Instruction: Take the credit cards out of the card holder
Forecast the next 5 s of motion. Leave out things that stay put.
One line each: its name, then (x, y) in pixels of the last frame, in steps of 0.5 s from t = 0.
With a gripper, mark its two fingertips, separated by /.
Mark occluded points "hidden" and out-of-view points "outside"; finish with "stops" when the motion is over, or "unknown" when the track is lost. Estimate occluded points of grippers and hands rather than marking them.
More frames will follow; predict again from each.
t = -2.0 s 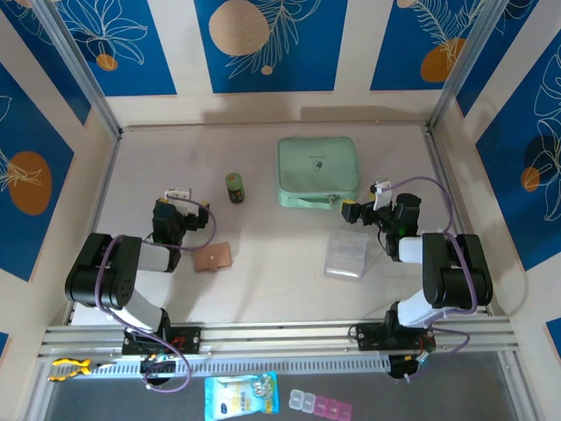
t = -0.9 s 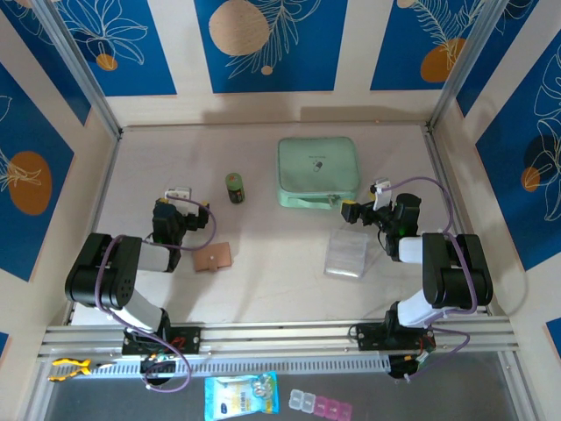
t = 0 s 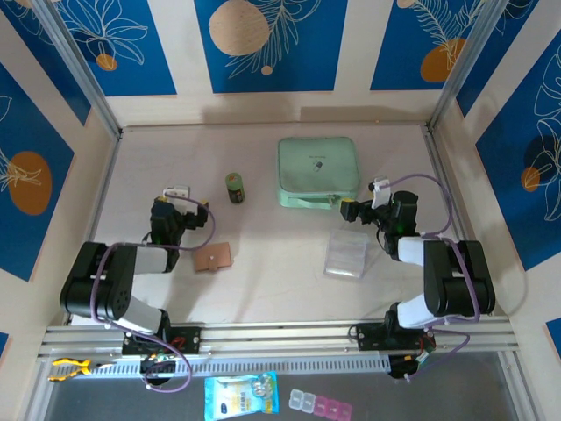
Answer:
clear plastic card stand: (346, 254) (346, 254) (346, 254) (346, 254) (346, 254) (346, 254) (346, 254) (346, 254) (346, 254) (327, 245) (308, 235)
robot's left gripper: (168, 197)/(199, 199) (157, 192)/(189, 190) (144, 194)/(178, 187) (148, 200)/(182, 198) (152, 202)/(185, 200) stops
robot's right gripper: (353, 195)/(380, 193) (361, 191)/(388, 194) (371, 217)/(387, 222) (376, 233)/(384, 236) (377, 234)/(383, 236) (377, 234)/(382, 236) (374, 234)/(380, 236) (375, 236)/(380, 238) (376, 238)/(379, 239) (376, 237)/(378, 238) (352, 224)/(353, 224)

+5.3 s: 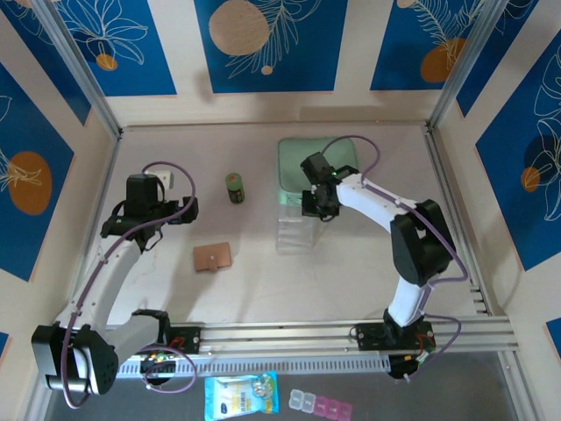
brown leather card holder: (212, 257) (212, 257) (212, 257) (212, 257) (212, 257) (214, 258) (221, 264) (228, 270) stops
robot's left gripper: (155, 203)/(188, 202) (155, 203)/(188, 202) (155, 203)/(188, 202) (156, 203)/(189, 202) (176, 221)/(205, 215) (202, 241)/(229, 237) (210, 249)/(238, 248) (213, 268)/(243, 270) stops
robot's right gripper: (322, 207)/(324, 207) (311, 202)/(312, 203) (312, 203)/(314, 204) (311, 204)/(316, 204) (310, 200)/(318, 200) (315, 217)/(323, 218) stops

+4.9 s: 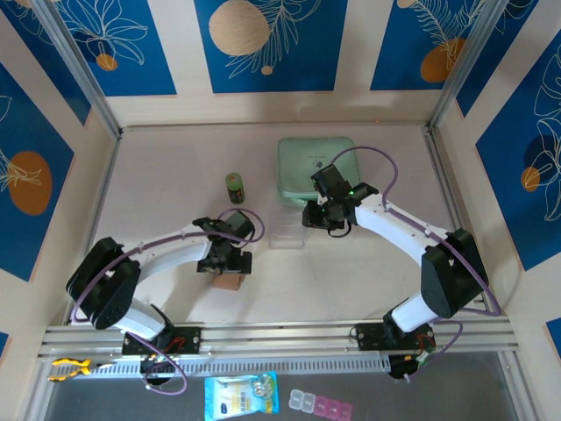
brown leather card holder: (230, 271) (229, 271) (238, 273) (252, 276) (267, 279) (273, 280) stops
robot's left gripper: (213, 264)/(243, 266) (215, 267)/(244, 270) (219, 267)/(245, 270) (243, 273)/(269, 276) (258, 276)/(284, 278) (262, 275)/(288, 278) (252, 265)/(277, 264) (244, 268)/(256, 264) (249, 270)/(254, 268) stops
robot's right gripper: (317, 215)/(327, 216) (317, 215)/(327, 217) (318, 215)/(328, 217) (323, 220)/(332, 222) (330, 223)/(340, 225) (330, 223)/(340, 225) (320, 233)/(330, 235) (291, 251)/(301, 252) (278, 265)/(288, 265) (277, 268)/(286, 268) (277, 270)/(287, 270)

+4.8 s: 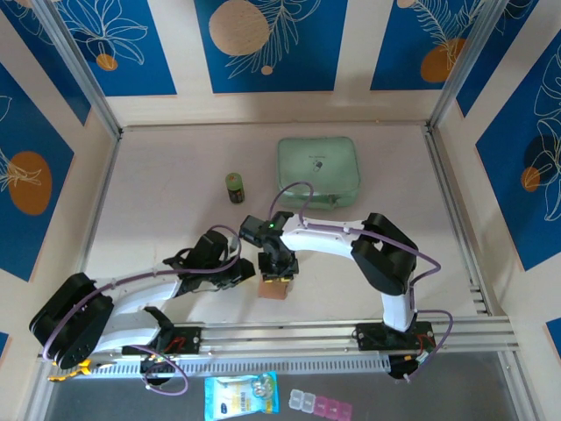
robot's right gripper: (277, 270)/(287, 269) (278, 270)/(285, 270) (281, 270)/(284, 270) (282, 269)/(287, 269) (296, 271)/(302, 271) (294, 268)/(300, 269) (294, 270)/(299, 271) (295, 271)/(299, 272) (296, 272)/(299, 272) (303, 268)/(305, 268) (304, 262)/(306, 262)

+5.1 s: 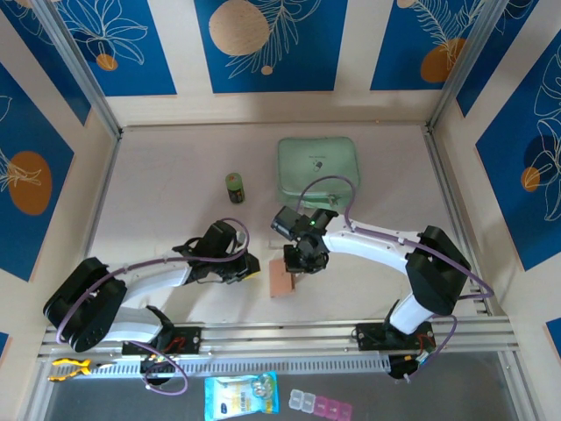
brown leather card holder: (282, 277) (277, 273) (273, 273) (268, 276) (267, 276) (272, 276) (277, 275) (282, 275) stops
robot's left gripper: (257, 268)/(260, 266) (259, 268)/(261, 267) (260, 269)/(262, 268) (249, 281)/(252, 280) (247, 281)/(249, 280) (251, 275)/(254, 274) (252, 276)/(255, 275) (253, 276)/(256, 275) (254, 275)/(257, 274) (255, 271)/(258, 270) (258, 271)/(260, 271)
robot's right gripper: (303, 260)/(305, 260) (295, 254)/(297, 254) (283, 251)/(285, 251) (276, 255)/(278, 255) (289, 253)/(291, 253) (313, 259)/(315, 259) (319, 262)/(321, 262) (322, 265)/(328, 265) (323, 263)/(333, 261) (317, 254)/(329, 253) (287, 253)/(297, 253)

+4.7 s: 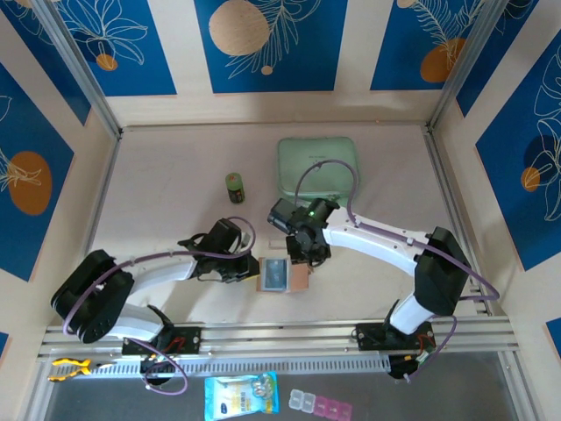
robot's left gripper: (257, 271)/(259, 270) (258, 273)/(260, 272) (258, 273)/(260, 272) (258, 274)/(260, 273) (259, 274)/(261, 274) (258, 276)/(260, 276) (259, 276)/(260, 276) (258, 276)/(260, 276) (255, 268)/(257, 267) (263, 253)/(266, 252) (265, 264)/(267, 263)
robot's right gripper: (306, 248)/(318, 247) (291, 260)/(302, 259) (302, 265)/(319, 264) (301, 267)/(318, 265) (301, 267)/(318, 264) (302, 266)/(322, 263) (308, 268)/(330, 266) (308, 269)/(332, 269) (308, 268)/(332, 267) (304, 256)/(325, 256) (295, 259)/(307, 261)

